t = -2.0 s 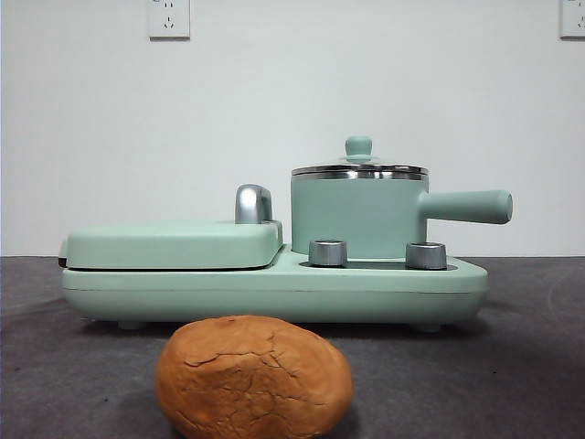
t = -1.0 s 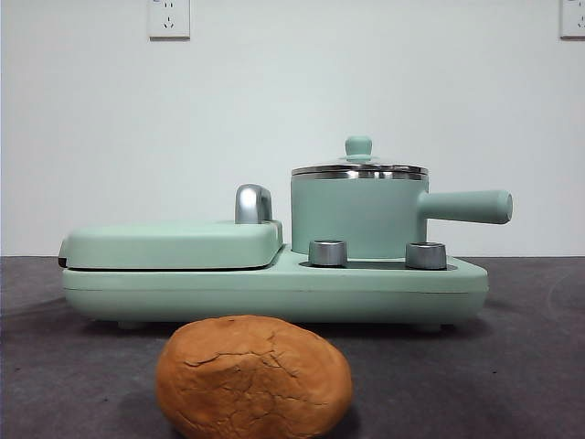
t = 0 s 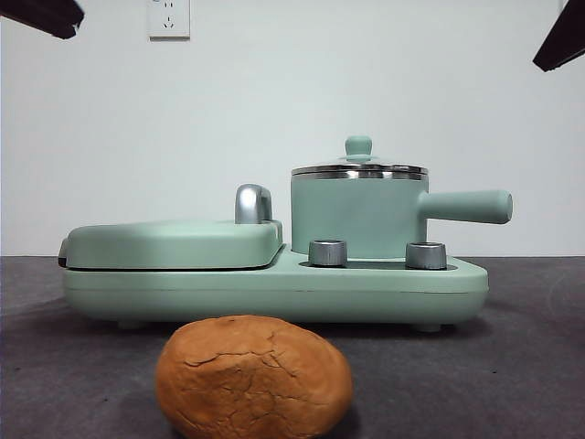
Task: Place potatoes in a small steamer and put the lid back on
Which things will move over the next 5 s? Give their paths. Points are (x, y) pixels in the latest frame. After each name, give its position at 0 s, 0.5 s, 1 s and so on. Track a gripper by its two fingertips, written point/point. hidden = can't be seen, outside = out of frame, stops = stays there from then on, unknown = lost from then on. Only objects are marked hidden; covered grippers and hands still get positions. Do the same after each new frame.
glass lid with green knob: (359, 163) (359, 163) (359, 163) (359, 163) (359, 163) (359, 163) (360, 163) (361, 163) (355, 147) (326, 117) (275, 89)
left gripper: (69, 37)/(82, 18) (87, 39)/(108, 20) (186, 99)/(216, 86) (274, 126)/(306, 119) (323, 134)/(355, 129) (346, 147)/(379, 144) (355, 155)/(380, 153) (364, 155)/(375, 152) (357, 137)/(369, 134) (324, 101)/(339, 97) (270, 66)/(289, 62)
right gripper: (536, 64)/(546, 71) (530, 66)/(557, 72) (521, 58)/(556, 72) (517, 54)/(555, 71) (516, 54)/(555, 71) (516, 54)/(555, 71) (516, 54)/(555, 71) (517, 54)/(555, 72) (517, 55)/(556, 72) (513, 52)/(551, 71) (490, 63)/(523, 87)

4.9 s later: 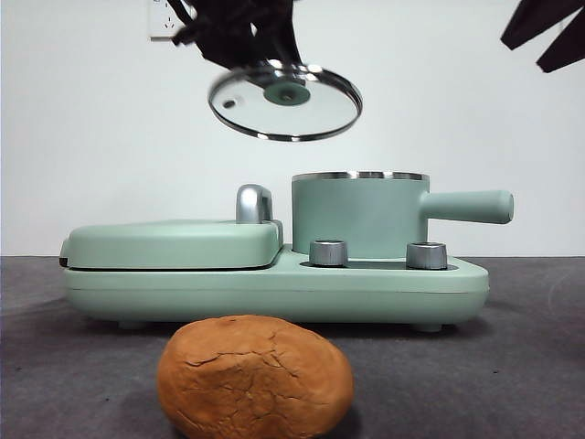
glass lid with green knob: (285, 101) (237, 43) (194, 19) (185, 12) (180, 8) (181, 7) (181, 6) (181, 6) (181, 6) (183, 39) (231, 64)
brown potato: (254, 379) (254, 379) (254, 379) (256, 379) (321, 298) (418, 136) (407, 111) hidden hidden hidden hidden
left gripper: (280, 77)/(298, 73) (232, 25)/(253, 20) (192, 1)/(214, 0) outside outside outside outside outside outside (183, 24)/(205, 18) (229, 52)/(249, 46)
right gripper: (505, 46)/(542, 69) (426, 133)/(450, 154) (295, 257)/(321, 250) (273, 355)/(300, 329) (320, 317)/(352, 291) (407, 136)/(445, 127) (394, 110)/(430, 107) (367, 173)/(396, 172) (347, 185)/(382, 183) (403, 107)/(438, 118) (493, 112)/(532, 128)

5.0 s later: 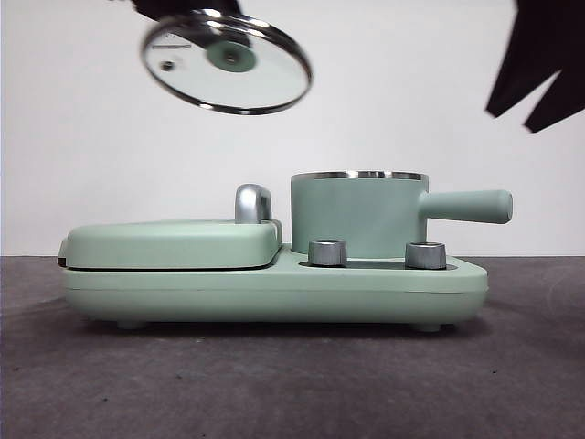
glass lid with green knob: (228, 62) (310, 97) (343, 119) (354, 141) (358, 154) (358, 161) (359, 161) (359, 161) (361, 156) (361, 156) (362, 140)
left gripper: (226, 50)/(246, 45) (312, 80)/(326, 75) (345, 107)/(357, 103) (358, 130)/(369, 126) (362, 145)/(372, 141) (362, 152)/(373, 149) (363, 153)/(374, 149) (364, 152)/(375, 149) (366, 147)/(378, 143) (366, 147)/(377, 143) (365, 128)/(377, 125)
right gripper: (491, 114)/(530, 130) (533, 60)/(573, 83) (549, 63)/(583, 86) (554, 68)/(583, 90) (558, 72)/(583, 94) (564, 76)/(583, 98) (566, 77)/(583, 99) (566, 78)/(583, 100) (576, 85)/(583, 107) (576, 85)/(583, 107) outside

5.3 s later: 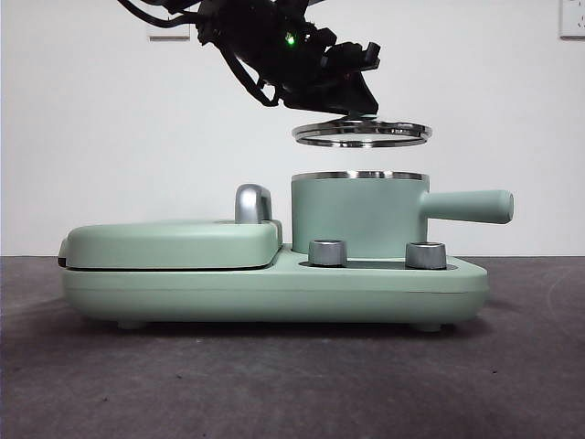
glass lid with green knob: (362, 128) (359, 152) (360, 163) stops
left gripper: (365, 115)/(377, 112) (362, 140)/(374, 137) (363, 155)/(375, 152) (361, 155)/(373, 153) (353, 157)/(371, 153) (306, 116)/(335, 103) (249, 70)/(290, 46) (171, 95)/(215, 66) (139, 110)/(157, 98) (107, 83)/(117, 75) (88, 65)/(97, 58)
right gripper: outside outside outside outside outside outside (539, 75)/(583, 103) (476, 98)/(533, 125) (473, 97)/(495, 109) (475, 95)/(488, 104) (475, 94)/(488, 103)

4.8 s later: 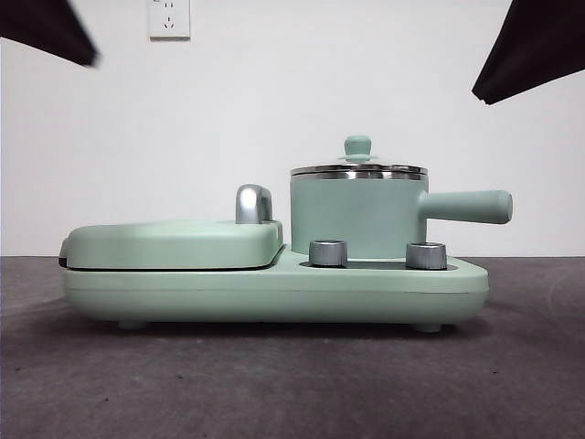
right gripper: (475, 94)/(488, 103) (474, 94)/(488, 103) (473, 93)/(487, 102) (485, 74)/(497, 83) outside outside outside outside outside outside outside

